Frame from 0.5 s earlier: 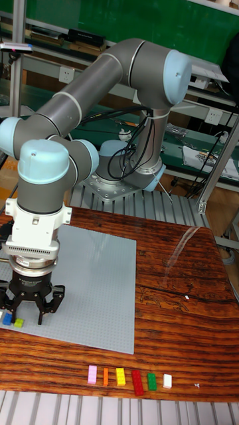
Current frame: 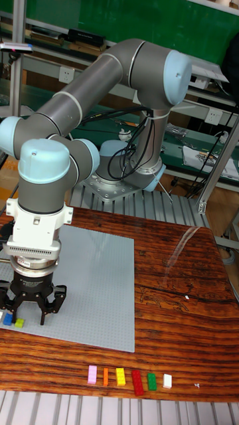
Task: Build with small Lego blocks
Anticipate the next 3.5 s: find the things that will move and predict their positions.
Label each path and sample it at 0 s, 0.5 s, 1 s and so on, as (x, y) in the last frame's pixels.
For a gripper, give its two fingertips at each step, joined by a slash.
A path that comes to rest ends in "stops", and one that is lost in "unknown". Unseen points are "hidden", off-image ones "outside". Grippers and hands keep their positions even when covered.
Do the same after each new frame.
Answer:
black robot gripper: (14, 323)/(42, 325) (13, 322)/(39, 325) (13, 322)/(35, 325) (21, 323)/(37, 326) (35, 325)/(43, 327) (44, 331)/(47, 332) (44, 343)/(47, 344) (44, 350)/(48, 351)

